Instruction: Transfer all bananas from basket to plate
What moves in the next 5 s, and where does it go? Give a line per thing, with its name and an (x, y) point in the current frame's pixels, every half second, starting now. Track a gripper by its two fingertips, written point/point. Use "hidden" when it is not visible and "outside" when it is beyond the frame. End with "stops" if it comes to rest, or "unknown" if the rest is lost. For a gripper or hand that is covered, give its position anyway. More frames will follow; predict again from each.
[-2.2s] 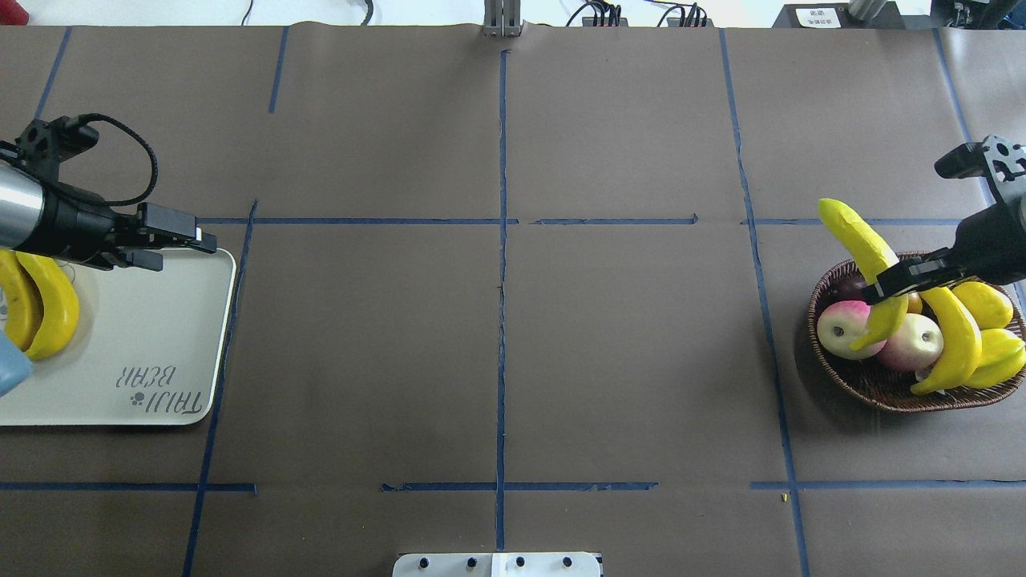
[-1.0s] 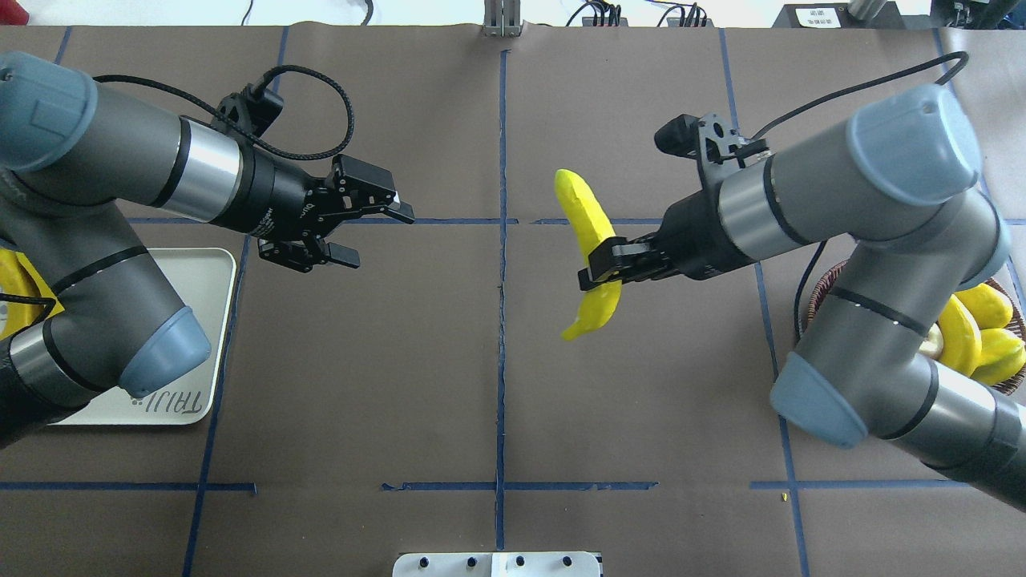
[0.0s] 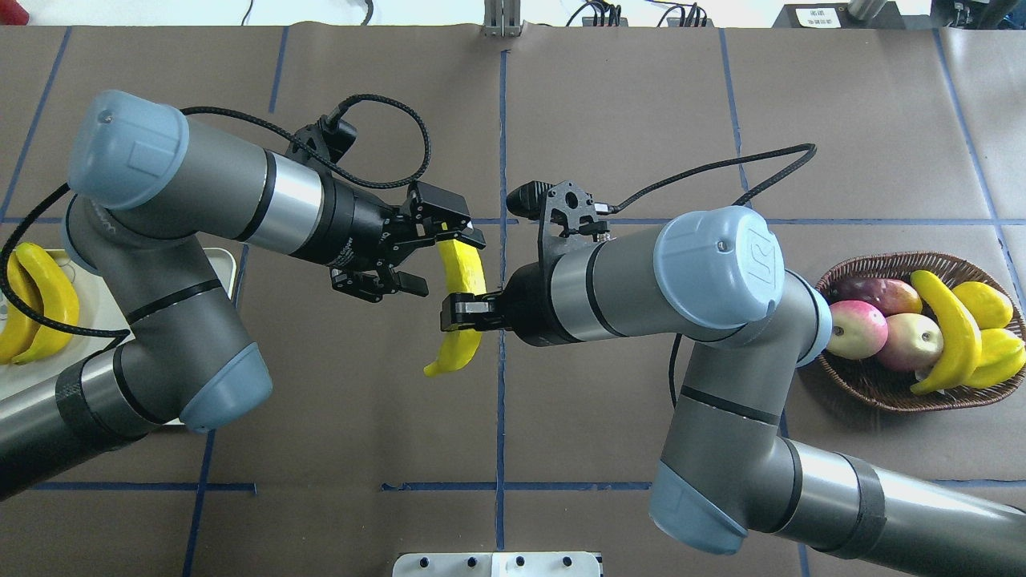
slender yellow banana: (460, 300) (455, 299) (430, 297) (360, 292) (291, 287) (224, 286) (165, 295) (107, 305) (93, 313) stops
robot's left gripper: (427, 287)/(480, 244) (443, 295)/(492, 255) (460, 289)/(489, 266) (461, 283)/(479, 269) (400, 271)/(417, 256) (181, 276)/(199, 264) (114, 282)/(134, 272) (101, 288)/(122, 278) (91, 296)/(111, 287) (59, 285)/(93, 273) (30, 261)/(90, 238)
robot's right gripper: (443, 321)/(469, 321) (434, 328)/(461, 328) (433, 329)/(460, 329) (415, 319)/(483, 323) (498, 291)/(562, 301) (676, 256)/(737, 258) (731, 257)/(790, 254) (736, 259)/(795, 255) (735, 267)/(795, 261) (735, 270)/(795, 264) (773, 290)/(833, 280)

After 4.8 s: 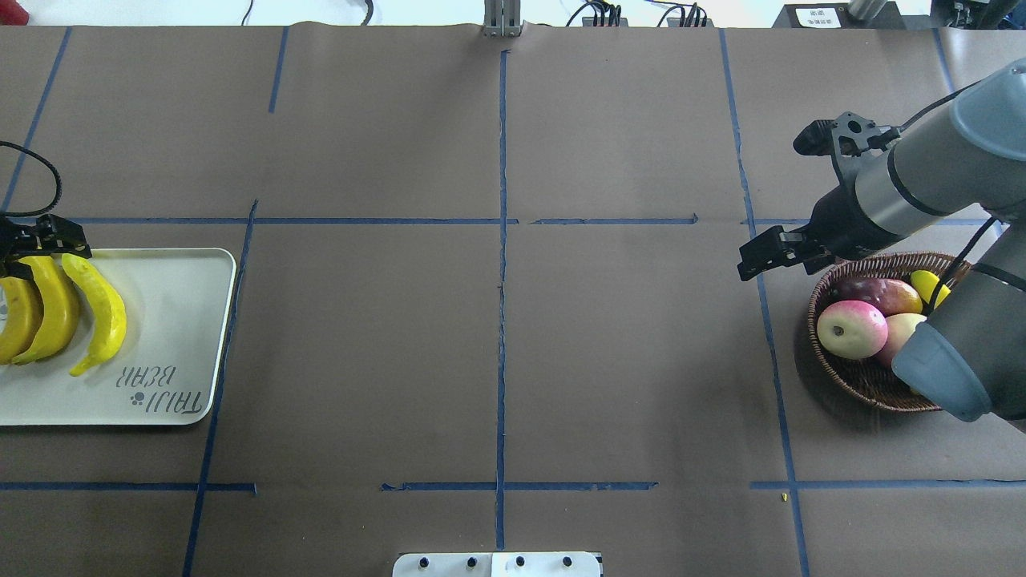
thick yellow banana: (952, 332) (952, 332) (952, 332) (952, 332) (952, 332) (952, 332) (952, 332) (953, 333) (955, 334) (965, 329) (990, 316)
robot's left gripper: (36, 271)/(83, 254) (39, 254)/(99, 231) (47, 256)/(106, 233) (50, 259)/(109, 236) (53, 261)/(112, 239) stops
robot's right gripper: (744, 276)/(804, 270) (836, 318)/(894, 299) (921, 349)/(976, 321) (945, 349)/(997, 325) (961, 327)/(1006, 310) (952, 320)/(996, 312) (945, 316)/(989, 311) (937, 325)/(979, 320) (934, 332)/(970, 327) (937, 332)/(968, 327) (974, 312)/(1004, 304)

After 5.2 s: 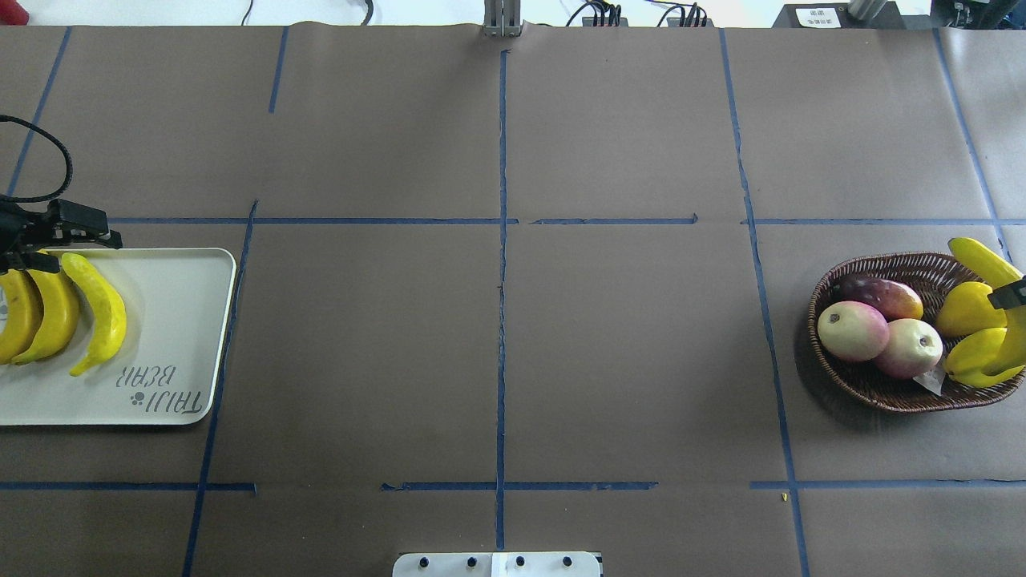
thick yellow banana: (1002, 309) (978, 278) (838, 279) (743, 285) (622, 298) (570, 301) (497, 316) (466, 324) (444, 331) (428, 335) (428, 336)
robot's left gripper: (58, 264)/(117, 243) (62, 264)/(121, 242) (75, 255)/(132, 235) (111, 240)/(164, 220) (235, 243)/(285, 207) (323, 248)/(374, 203) (372, 265)/(427, 219) (396, 283)/(451, 238) (402, 303)/(457, 261) (404, 303)/(456, 264) (421, 295)/(450, 273)
robot's right gripper: (992, 302)/(1023, 291) (969, 273)/(1000, 258) (827, 270)/(852, 254) (684, 282)/(711, 270) (588, 296)/(618, 287) (520, 301)/(552, 293) (465, 322)/(499, 312) (421, 331)/(457, 320) stops

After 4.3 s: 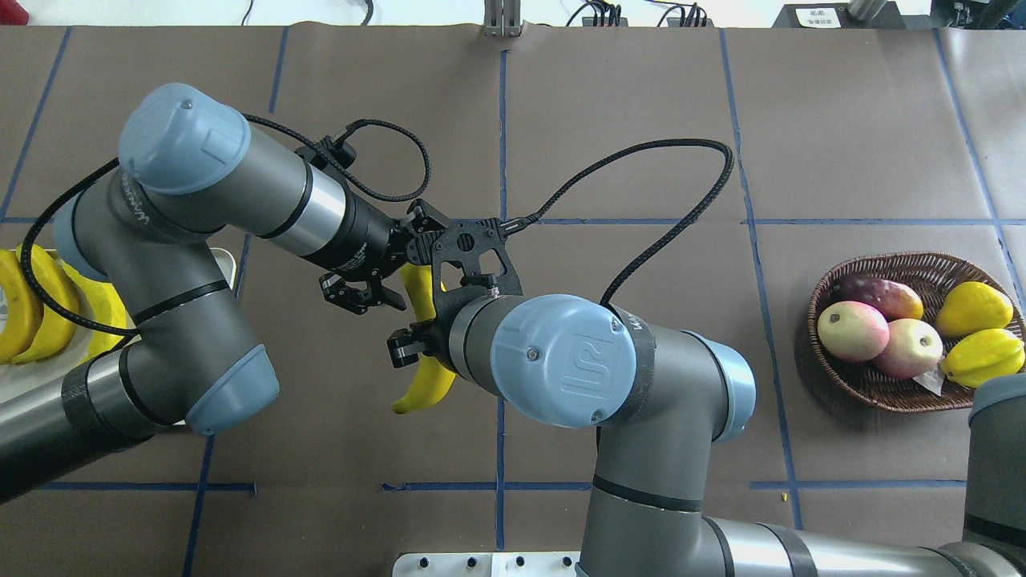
thick yellow banana: (428, 335) (428, 336) (428, 337) (427, 339) (421, 341) (392, 332) (292, 313) (191, 315) (135, 316) (124, 310) (128, 309)
robot's left gripper: (402, 304)/(457, 263) (420, 294)/(449, 272) (423, 299)/(453, 277) (422, 301)/(444, 284) (415, 304)/(436, 288) (398, 303)/(419, 287) (303, 277)/(323, 263) (170, 280)/(192, 268) (115, 292)/(138, 281) (100, 273)/(124, 261) (16, 256)/(79, 235)
robot's right gripper: (415, 331)/(451, 320) (415, 331)/(451, 320) (415, 332)/(450, 321) (416, 333)/(451, 322) (404, 337)/(462, 319) (436, 333)/(508, 314) (542, 324)/(612, 307) (671, 301)/(733, 275) (754, 292)/(809, 261) (763, 290)/(818, 257) (778, 285)/(833, 251)

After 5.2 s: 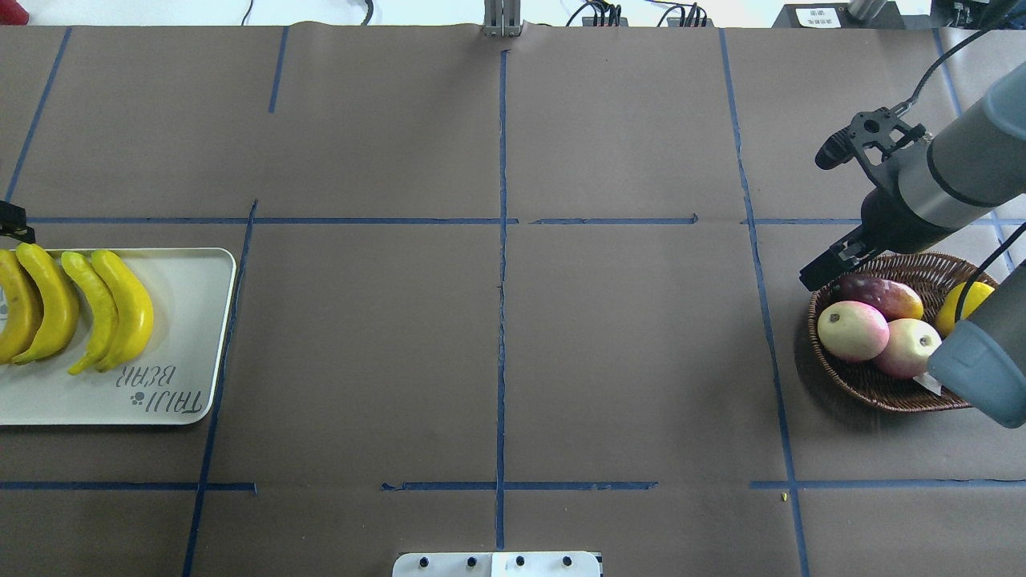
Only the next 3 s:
robot's left gripper: outside/(39, 237) outside outside outside outside outside outside
robot's right gripper: (805, 283)/(859, 249) (957, 273)/(1001, 234) outside outside outside outside outside

